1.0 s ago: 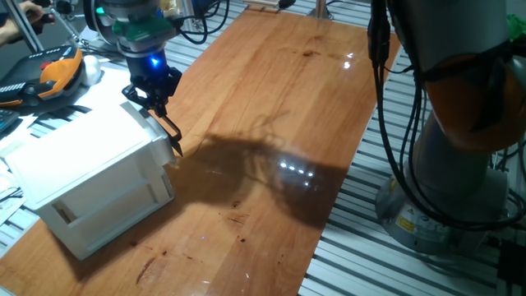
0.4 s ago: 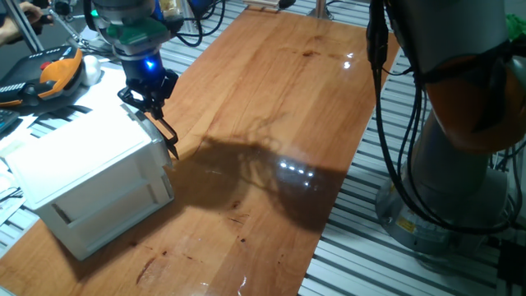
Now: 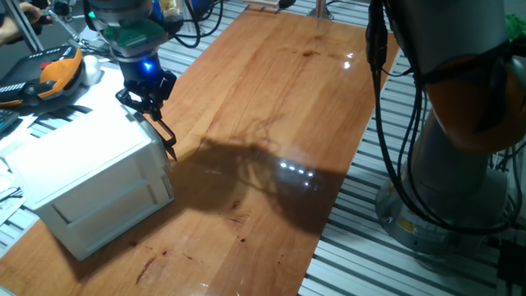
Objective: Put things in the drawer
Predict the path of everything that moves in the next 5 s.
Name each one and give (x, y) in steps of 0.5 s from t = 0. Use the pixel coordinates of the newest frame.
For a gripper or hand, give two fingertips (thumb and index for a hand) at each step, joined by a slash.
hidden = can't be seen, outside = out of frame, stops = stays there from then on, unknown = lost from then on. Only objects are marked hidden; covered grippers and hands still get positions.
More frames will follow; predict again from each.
white drawer with black handle: (100, 161) (98, 163) (96, 165) (95, 166) (94, 167) (94, 167) (93, 168) stops
human hand: (39, 12)/(48, 21) (37, 12)/(46, 21) (36, 13)/(44, 22) (35, 13)/(44, 22) (35, 13)/(43, 22) (35, 13)/(43, 22) (35, 13)/(43, 22) (35, 13)/(43, 22) (35, 8)/(43, 15) (35, 2)/(44, 8) (36, 0)/(43, 4)
gripper: (153, 114)/(155, 113) (150, 116)/(153, 115) (149, 118)/(151, 117) (147, 119)/(150, 118) (146, 120)/(149, 119) (146, 121)/(148, 120) (145, 122)/(149, 120) (142, 122)/(152, 117) (138, 115)/(158, 105) (150, 93)/(164, 86) (164, 80)/(165, 80)

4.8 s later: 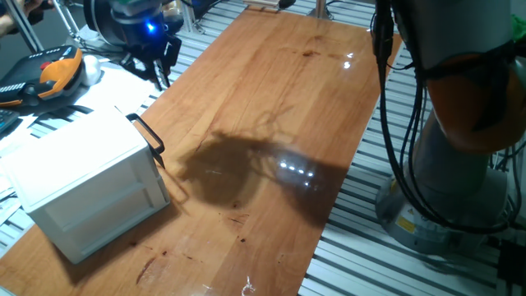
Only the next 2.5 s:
gripper: (159, 84)/(165, 81) (167, 77)/(167, 77) (173, 59)/(173, 59) stops

